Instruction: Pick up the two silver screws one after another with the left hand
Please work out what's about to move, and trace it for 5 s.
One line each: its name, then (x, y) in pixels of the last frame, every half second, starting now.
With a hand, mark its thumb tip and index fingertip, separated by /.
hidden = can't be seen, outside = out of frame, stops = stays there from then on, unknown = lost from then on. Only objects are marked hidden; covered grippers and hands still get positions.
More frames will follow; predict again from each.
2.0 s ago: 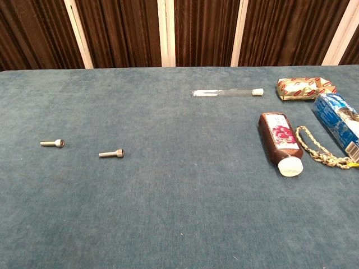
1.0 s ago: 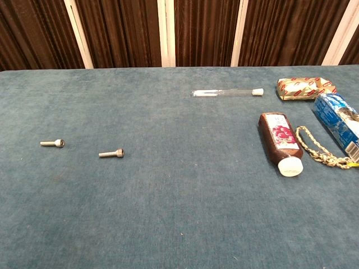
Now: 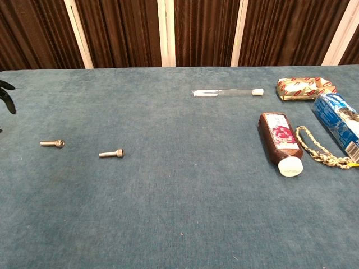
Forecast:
silver screw: (53, 143) (53, 143) (53, 143) (53, 143) (53, 143) (53, 144) (51, 142) (48, 135) (42, 129) (38, 130) (38, 135)
left robot hand: (1, 131)/(13, 113) (33, 141)/(43, 126) (44, 145)/(53, 131) (47, 147)/(54, 136) (43, 148)/(48, 138) (44, 148)/(48, 141) (43, 143)/(45, 138) (39, 134)/(41, 129) (35, 128)/(37, 122) (31, 129)/(33, 123) (30, 131)/(33, 125)

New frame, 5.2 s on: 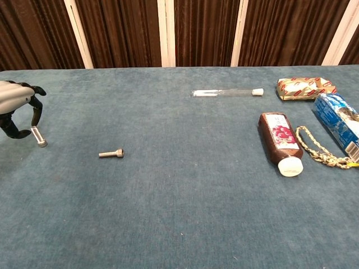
silver screw: (112, 154) (112, 154) (112, 154) (112, 154) (112, 154) (112, 154) (112, 154) (112, 154) (112, 154) (110, 151) (102, 142)
left robot hand: (30, 132)/(34, 126) (33, 132)/(43, 120) (40, 108)/(50, 94) (74, 144)/(83, 129) (88, 155)/(94, 142) (98, 160)/(102, 147) (103, 160)/(106, 148) (104, 159)/(106, 149) (105, 159)/(107, 152) (103, 155)/(105, 149) (95, 144)/(96, 138)

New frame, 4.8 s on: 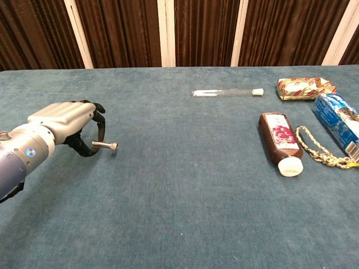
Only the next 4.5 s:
silver screw: (106, 145) (94, 135) (69, 122) (67, 121) (78, 122) (86, 129) (90, 129) stops
left robot hand: (99, 147)/(100, 142) (86, 136)/(88, 131) (60, 120)/(64, 115) (58, 118)/(62, 113) (70, 119)/(74, 115) (79, 126)/(84, 121) (81, 127)/(89, 119) (88, 113)/(105, 98) (105, 89)/(128, 55) outside

